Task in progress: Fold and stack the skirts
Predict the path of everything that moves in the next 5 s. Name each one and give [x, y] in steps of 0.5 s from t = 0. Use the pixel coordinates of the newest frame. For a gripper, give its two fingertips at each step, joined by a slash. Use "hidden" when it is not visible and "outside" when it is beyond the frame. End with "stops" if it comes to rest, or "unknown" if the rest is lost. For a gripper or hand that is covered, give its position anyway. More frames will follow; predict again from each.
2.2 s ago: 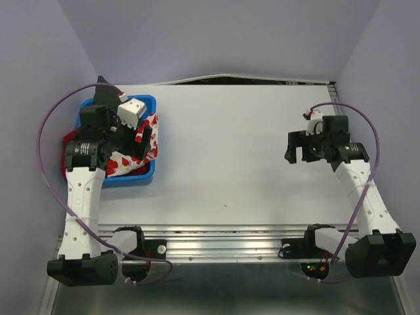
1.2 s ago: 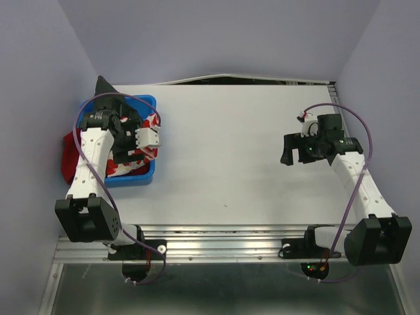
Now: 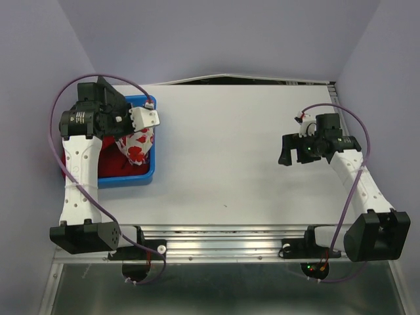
white skirt with red flowers: [135, 140] [179, 142] [251, 161] [282, 164] [281, 165] [277, 163] [277, 146] [277, 151] [278, 150] [278, 150] [270, 154]
robot's left gripper: [136, 126]/[136, 126] [183, 73]/[183, 73] [251, 117]/[256, 134] [211, 120]/[223, 136] [203, 133]/[216, 146] [199, 143]/[212, 154] [223, 154]/[231, 172] [225, 148]/[234, 161] [209, 136]/[219, 148] [202, 142]/[211, 151] [197, 147]/[207, 156]
robot's right gripper: [279, 161]/[298, 158] [280, 154]/[300, 151] [301, 139]/[319, 143] [294, 155]/[309, 154] [265, 171]/[275, 168] [267, 156]/[267, 156] [302, 130]/[302, 130] [299, 172]/[315, 167] [266, 174]/[271, 152] [256, 203]/[248, 185] [251, 187]/[249, 184]

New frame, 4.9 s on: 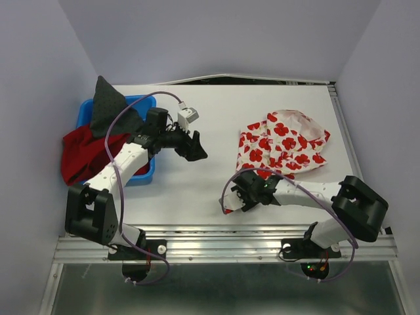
white skirt with red flowers: [278, 150] [239, 167] [221, 192] [218, 217] [218, 216] [219, 213] [220, 201] [220, 189] [224, 177] [231, 124] [238, 152]
robot's left gripper: [198, 147]/[208, 156] [192, 145]/[203, 156] [186, 140]/[198, 154] [196, 157]/[206, 169] [201, 165]/[211, 174] [202, 164]/[202, 164] [192, 147]/[192, 147] [194, 145]/[194, 145] [193, 139]/[193, 139] [183, 90]/[183, 90] [175, 122]/[175, 122]
robot's right gripper: [253, 192]/[248, 182] [224, 145]/[224, 145] [263, 164]/[263, 164] [278, 196]/[278, 196] [276, 193]/[276, 193] [275, 180]/[276, 179] [268, 164]/[282, 159] [268, 157]/[275, 158] [273, 156]/[273, 156] [299, 98]/[299, 98] [308, 116]/[309, 116]

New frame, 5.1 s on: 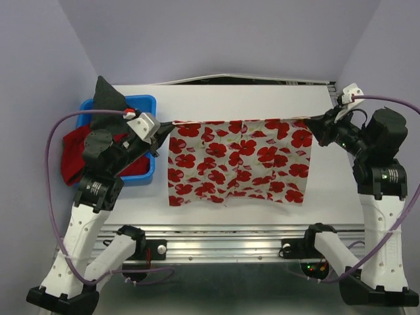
white skirt with red flowers: [239, 161] [239, 166] [241, 172] [245, 176] [246, 178] [243, 177] [225, 182] stops
robot's left gripper: [174, 123]/[174, 123] [197, 135]/[197, 135] [213, 108]/[219, 111] [197, 112]/[210, 119] [198, 152]/[204, 156] [203, 148]/[207, 151] [201, 147]/[206, 151] [200, 128]/[207, 136] [193, 109]/[201, 115] [194, 122]/[200, 126] [191, 126]/[194, 128]
robot's right gripper: [309, 116]/[309, 116] [287, 141]/[287, 141] [295, 146]/[295, 146] [294, 185]/[309, 175] [297, 170]/[298, 169] [285, 190]/[286, 189] [261, 210]/[262, 206] [255, 151]/[259, 148] [261, 130]/[265, 128] [259, 135]/[263, 132] [260, 135]/[263, 133]

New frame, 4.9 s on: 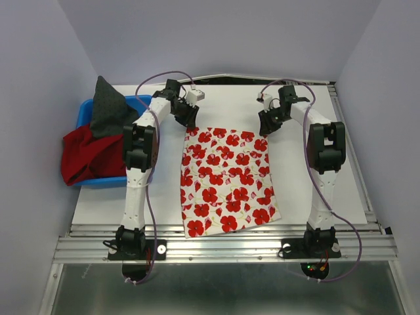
white skirt with red flowers: [226, 181] [226, 181] [226, 182] [225, 168] [226, 157] [226, 165] [226, 169] [226, 169] [225, 174] [226, 179] [226, 178]
robot's left gripper: [192, 126]/[195, 128] [192, 128]/[192, 129] [192, 128]/[192, 128] [194, 110]/[194, 110] [189, 100]/[189, 100] [186, 146]/[186, 146] [186, 159]/[186, 159] [185, 145]/[185, 145] [183, 179]/[183, 179] [186, 194]/[186, 194] [187, 181]/[187, 181]
robot's right gripper: [260, 135]/[263, 133] [260, 136]/[262, 135] [260, 136]/[260, 136] [266, 125]/[266, 125] [270, 114]/[270, 114] [269, 152]/[269, 152] [268, 161]/[268, 161] [270, 150]/[270, 150] [265, 178]/[265, 178] [266, 185]/[266, 185] [266, 173]/[266, 173]

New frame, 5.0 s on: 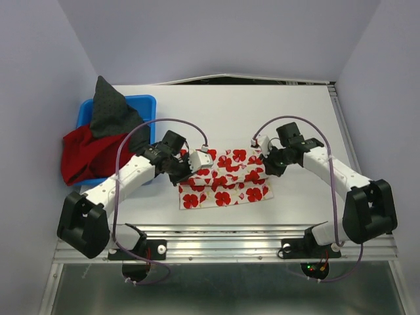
white skirt with red flowers: [226, 178] [224, 188] [224, 188] [224, 188] [225, 187] [258, 161] [234, 163] [242, 158] [251, 152] [257, 150] [258, 152]
robot's left gripper: [187, 181]/[187, 181] [184, 204]/[184, 204] [185, 195]/[185, 202] [190, 187]/[191, 190] [190, 176]/[191, 179] [189, 162]/[191, 164] [204, 156]/[204, 156] [199, 159]/[199, 159] [204, 156]/[204, 156] [220, 156]/[220, 156] [229, 148]/[229, 148]
robot's right gripper: [266, 173]/[266, 173] [266, 191]/[266, 191] [257, 180]/[262, 168] [244, 167]/[250, 158] [252, 163]/[252, 163] [290, 167]/[290, 167] [267, 166]/[277, 167] [226, 164]/[232, 162] [240, 153]/[245, 153] [255, 155]/[261, 154] [238, 150]/[245, 148]

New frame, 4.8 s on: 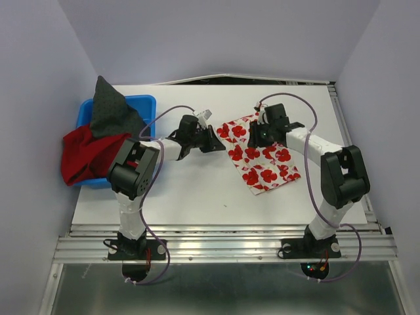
white skirt with red flowers: [258, 152] [258, 152] [258, 152] [255, 152] [253, 152] [253, 152] [253, 152] [251, 152] [250, 152] [250, 152] [246, 152]
robot's right gripper: [247, 145]/[254, 144] [240, 154]/[247, 152] [239, 152]/[239, 152] [235, 152]/[235, 152] [232, 156]/[232, 156] [231, 155]/[231, 155] [230, 155]/[230, 155] [225, 157]/[225, 157] [225, 154]/[225, 154] stops

